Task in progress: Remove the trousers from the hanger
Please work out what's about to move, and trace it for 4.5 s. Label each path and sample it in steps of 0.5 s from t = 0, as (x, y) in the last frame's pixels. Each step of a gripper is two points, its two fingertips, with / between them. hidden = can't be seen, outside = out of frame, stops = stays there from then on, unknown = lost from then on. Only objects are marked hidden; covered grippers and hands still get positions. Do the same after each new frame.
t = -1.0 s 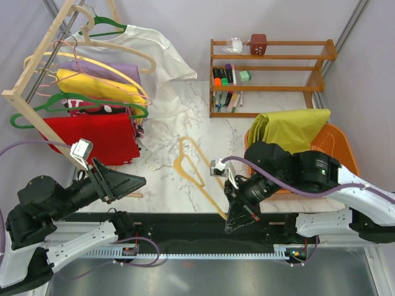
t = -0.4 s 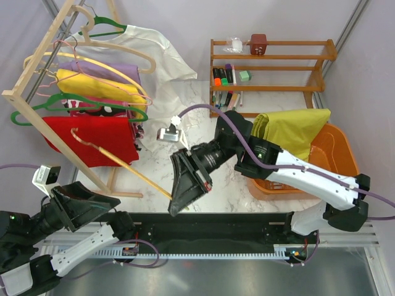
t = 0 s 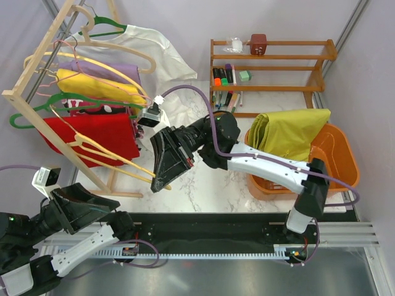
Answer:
yellow plastic hanger: (108, 156) (90, 138) (88, 139) (87, 137) (84, 142) (80, 145) (76, 146) (72, 143) (67, 138) (75, 138)
robot's left gripper: (119, 202)/(111, 207) (119, 202)/(111, 207) (121, 203)/(113, 209) (126, 202)/(119, 207) (125, 202)/(119, 207) (125, 202)/(118, 207) (125, 203)/(118, 207) (136, 201)/(131, 204) (154, 199)/(155, 200) (170, 198)/(173, 198)
robot's right gripper: (153, 189)/(152, 189) (139, 174)/(138, 174) (127, 170)/(126, 170) (127, 168)/(126, 169) (120, 175)/(119, 176) (118, 178)/(117, 178) (117, 177)/(113, 179) (133, 160)/(133, 158) (189, 166)/(206, 159) (222, 181)/(242, 178)

